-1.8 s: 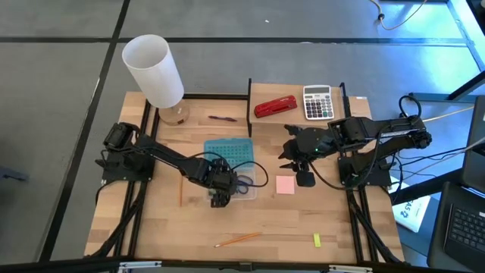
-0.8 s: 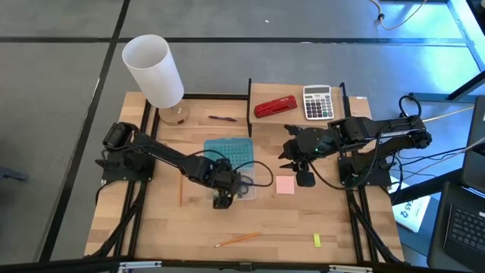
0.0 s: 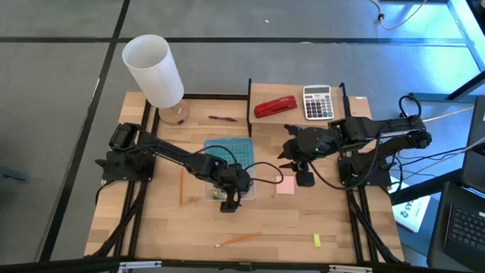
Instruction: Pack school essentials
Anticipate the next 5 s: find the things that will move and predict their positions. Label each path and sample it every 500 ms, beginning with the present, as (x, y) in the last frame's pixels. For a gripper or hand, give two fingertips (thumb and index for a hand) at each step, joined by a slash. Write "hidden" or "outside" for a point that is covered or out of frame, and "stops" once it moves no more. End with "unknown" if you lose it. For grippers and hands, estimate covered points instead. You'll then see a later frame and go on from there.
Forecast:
hand on the left: outside outside outside outside outside outside outside outside outside (29, 50)/(29, 56) (75, 46)/(74, 52)
robot's left gripper: (243, 186)/(240, 206) (240, 190)/(237, 209) (234, 190)/(232, 209) (236, 189)/(234, 208) (236, 188)/(234, 206) (236, 188)/(234, 206) (231, 187)/(229, 205) (238, 181)/(237, 200) (225, 166)/(228, 187) (215, 158)/(220, 180) (214, 157)/(219, 180)
robot's right gripper: (279, 168)/(278, 159) (279, 168)/(278, 159) (279, 167)/(278, 159) (278, 167)/(277, 159) (278, 167)/(277, 159) (278, 167)/(277, 159) (278, 167)/(277, 159) (276, 167)/(275, 159) (287, 175)/(287, 168) (288, 183)/(287, 175) (284, 185)/(284, 172)

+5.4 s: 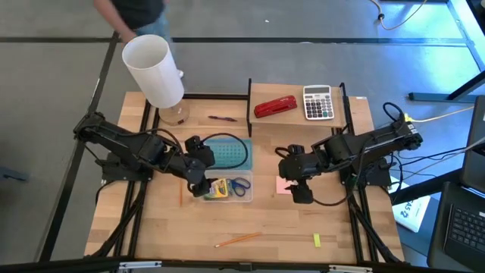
hand on the left: (136, 41)/(133, 46) (230, 49)/(226, 55) (297, 42)/(292, 46) (365, 44)/(358, 48) (411, 45)/(405, 49) (420, 29)/(414, 34) (421, 10)/(415, 14) (394, 5)/(388, 10) outside outside outside

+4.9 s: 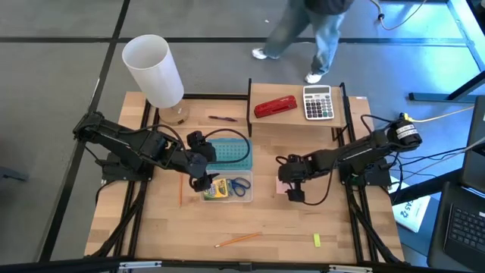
pink sticky note pad: (285, 185) (285, 184) (284, 184) (284, 183) (282, 184) (280, 182) (264, 184) (247, 186) (241, 187) stops
hand on the right: outside outside outside (187, 44)/(189, 50) (177, 51)/(180, 55) outside (105, 86)/(110, 92) (103, 88)/(109, 92) (102, 90)/(108, 95) (101, 93)/(107, 97) (99, 93)/(105, 98)
robot's right gripper: (285, 192)/(285, 174) (285, 195)/(285, 177) (285, 194)/(285, 176) (283, 192)/(284, 176) (280, 193)/(281, 178) (279, 192)/(281, 177) (261, 194)/(262, 178) (241, 196)/(241, 180) (241, 196)/(242, 180) (241, 196)/(242, 180) (237, 196)/(238, 180)

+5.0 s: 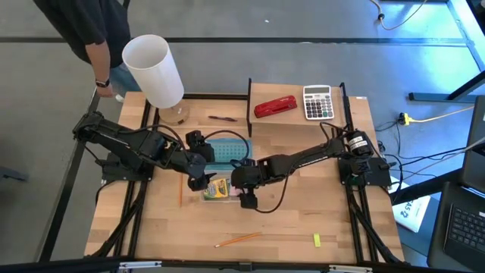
hand on the right: (99, 93)/(105, 98) (93, 96)/(99, 100) (86, 96)/(93, 101) (82, 96)/(91, 101) (82, 96)/(90, 101) (82, 96)/(90, 101) (80, 97)/(88, 102) (79, 96)/(87, 101) (81, 95)/(89, 99) (84, 94)/(91, 98) (92, 93)/(99, 97)
robot's left gripper: (213, 150)/(216, 173) (213, 150)/(216, 173) (213, 150)/(216, 173) (213, 150)/(216, 173) (213, 150)/(216, 173) (213, 150)/(216, 173) (213, 152)/(215, 175) (210, 166)/(208, 190) (210, 164)/(209, 189) (211, 163)/(210, 187) (211, 183)/(203, 208)
robot's right gripper: (237, 196)/(238, 180) (239, 196)/(240, 180) (239, 195)/(240, 176) (236, 194)/(237, 175) (237, 204)/(236, 185) (257, 228)/(249, 207) (251, 240)/(248, 217) (249, 245)/(247, 223) stops

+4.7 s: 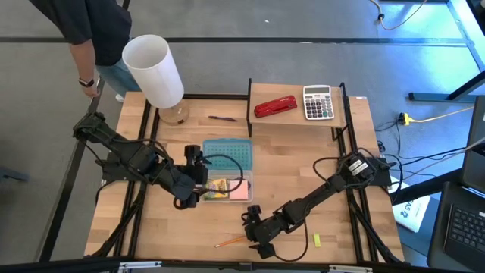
hand on the left: outside outside outside outside outside outside outside (17, 27)/(28, 38) (51, 5)/(61, 14) outside outside
hand on the right: (85, 93)/(92, 97) (97, 93)/(104, 97) (125, 91)/(131, 95) outside outside outside (122, 57)/(117, 64) (136, 35)/(133, 40) (140, 32)/(137, 38) (145, 28)/(141, 34) (146, 23)/(141, 29)
robot's left gripper: (211, 165)/(209, 190) (209, 190)/(199, 214) (209, 194)/(198, 218) stops
robot's right gripper: (249, 247)/(243, 226) (249, 245)/(244, 225) (247, 240)/(244, 227) (247, 237)/(245, 230) (246, 236)/(245, 232) (246, 234)/(245, 233) (244, 235)/(244, 235) (246, 238)/(246, 237) (255, 241)/(255, 240) (255, 248)/(254, 243) (249, 253)/(246, 244)

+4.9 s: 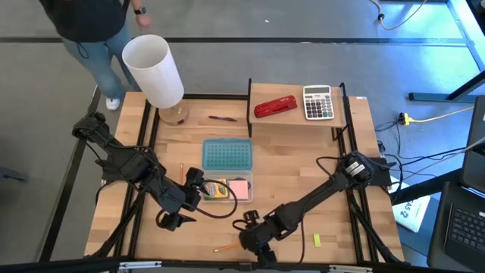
orange pencil: (237, 245) (237, 245) (237, 245) (237, 245) (237, 245) (237, 245) (237, 246) (237, 242) (237, 236) stops
hand on the left: outside outside (47, 0)/(56, 2) (26, 0)/(32, 2) outside outside outside outside outside (45, 1)/(55, 7) (34, 10)/(41, 19)
hand on the right: (149, 25)/(145, 31) (131, 14)/(127, 20) (113, 4)/(110, 10) (126, 2)/(123, 7) outside outside outside outside outside (135, 2)/(132, 8) (131, 15)/(128, 21)
robot's right gripper: (250, 251)/(247, 241) (245, 248)/(242, 239) (242, 249)/(239, 240) (242, 248)/(239, 239) (242, 247)/(240, 241) (241, 245)/(240, 241) (241, 244)/(240, 243) (239, 243)/(239, 242) (238, 233)/(238, 233) (238, 233)/(238, 232) (247, 234)/(247, 234)

